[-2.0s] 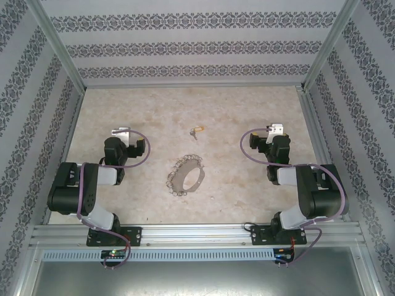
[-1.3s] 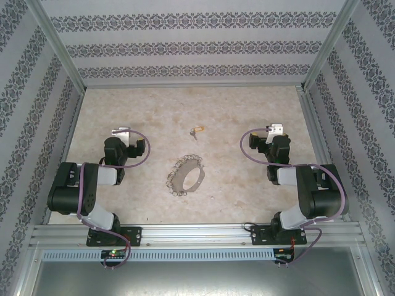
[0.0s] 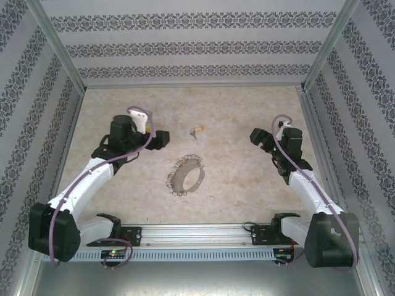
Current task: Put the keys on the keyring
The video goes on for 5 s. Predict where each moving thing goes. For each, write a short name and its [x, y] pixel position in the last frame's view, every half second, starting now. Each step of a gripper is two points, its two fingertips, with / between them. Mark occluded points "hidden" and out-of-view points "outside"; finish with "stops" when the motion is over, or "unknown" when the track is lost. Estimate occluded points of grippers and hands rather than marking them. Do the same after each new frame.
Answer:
robot's left gripper: [150, 129]/[168, 133] [183, 160]/[192, 166] [197, 165]/[200, 168] [199, 164]/[202, 167] [200, 164]/[203, 167] [200, 165]/[203, 168] [199, 168]/[202, 170] [202, 168]/[202, 168] [201, 167]/[201, 167] [202, 162]/[202, 162] [201, 163]/[204, 166]
robot's right gripper: [255, 132]/[270, 140] [238, 143]/[252, 149] [234, 149]/[248, 155] [233, 149]/[247, 155] [233, 149]/[247, 155] [233, 150]/[247, 156] [233, 150]/[248, 156] [233, 150]/[247, 156] [233, 151]/[247, 156] [232, 151]/[246, 157] [226, 157]/[240, 162]

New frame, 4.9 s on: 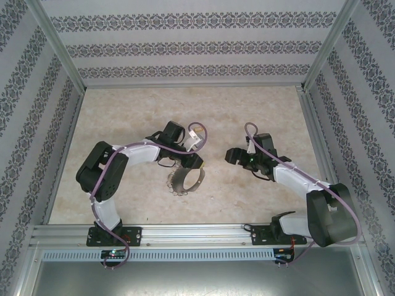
robot's left gripper: [201, 161]/[204, 164] [199, 160]/[201, 163] [202, 161]/[204, 163] [201, 164]/[203, 166] [199, 164]/[202, 167] [201, 162]/[204, 165] [202, 164]/[202, 164] [203, 163]/[203, 163] [201, 161]/[201, 161] [193, 169]/[193, 169] [192, 165]/[192, 165]
robot's right gripper: [227, 156]/[241, 161] [225, 158]/[239, 163] [225, 158]/[239, 163] [226, 158]/[239, 163] [226, 158]/[239, 163] [226, 158]/[239, 163] [225, 158]/[239, 163] [225, 157]/[239, 162] [221, 148]/[235, 153] [209, 129]/[219, 133] [196, 126]/[204, 127]

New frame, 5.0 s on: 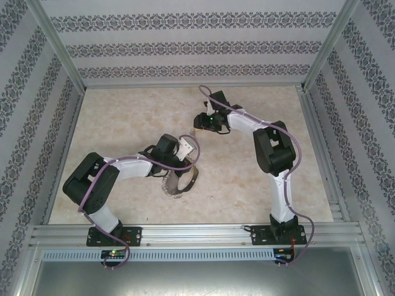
key with yellow tag: [196, 132] [196, 132] [196, 132] [196, 131] [200, 134] [204, 138] [204, 139] [204, 139] [204, 139] [207, 139] [222, 144]
robot's right gripper: [196, 126]/[204, 127] [190, 128]/[200, 128] [194, 131]/[198, 131] [196, 130]/[199, 130] [201, 130]/[201, 130] [221, 141]/[221, 141] [214, 137]/[220, 138] [209, 136]/[214, 138] [208, 139]/[212, 140] [209, 139]/[210, 139] [221, 141]/[221, 141]

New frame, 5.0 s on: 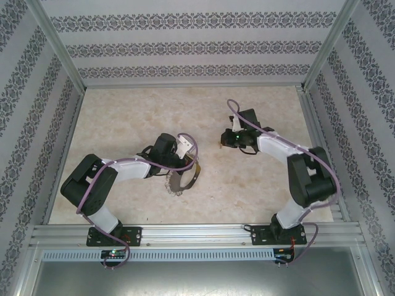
metal plate with keyrings: [183, 175] [185, 173] [189, 167] [191, 168] [192, 168] [192, 168] [192, 168] [192, 168] [192, 170] [192, 173] [192, 175]
key with yellow tag: [222, 144] [218, 148] [210, 162] [211, 159] [210, 157] [207, 157] [207, 157] [207, 158] [208, 157] [209, 156] [214, 154]
robot's left gripper: [194, 162]/[195, 162] [196, 158]/[196, 158] [200, 154]/[200, 154] [204, 157]/[204, 157] stops
robot's right gripper: [222, 141]/[222, 141] [223, 146]/[223, 146] [214, 158]/[214, 158] [214, 157]/[214, 157] [211, 155]/[211, 155] [207, 156]/[207, 156] [209, 155]/[209, 155] [208, 156]/[208, 156] [206, 155]/[206, 155] [206, 152]/[206, 152] [212, 149]/[212, 149]

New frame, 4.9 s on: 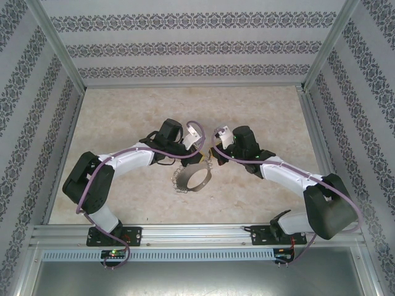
key with yellow tag: [210, 155] [227, 149] [239, 147] [244, 149] stops
robot's left gripper: [204, 157]/[204, 157] [201, 153]/[204, 157] [193, 135]/[207, 150] [198, 146]/[212, 159] [206, 148]/[214, 158] [207, 166]/[211, 172] [209, 166]/[212, 170] [208, 164]/[211, 168] [208, 165]/[211, 169] [207, 163]/[210, 168] [200, 156]/[206, 162]
robot's right gripper: [211, 148]/[211, 148] [229, 145]/[229, 145] [242, 144]/[242, 144] [247, 145]/[247, 145] [249, 146]/[250, 146] stops

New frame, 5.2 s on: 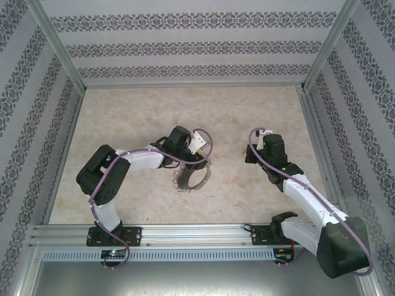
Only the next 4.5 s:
robot's left gripper: [201, 155]/[206, 162] [203, 160]/[208, 166] [205, 162]/[209, 167] stops

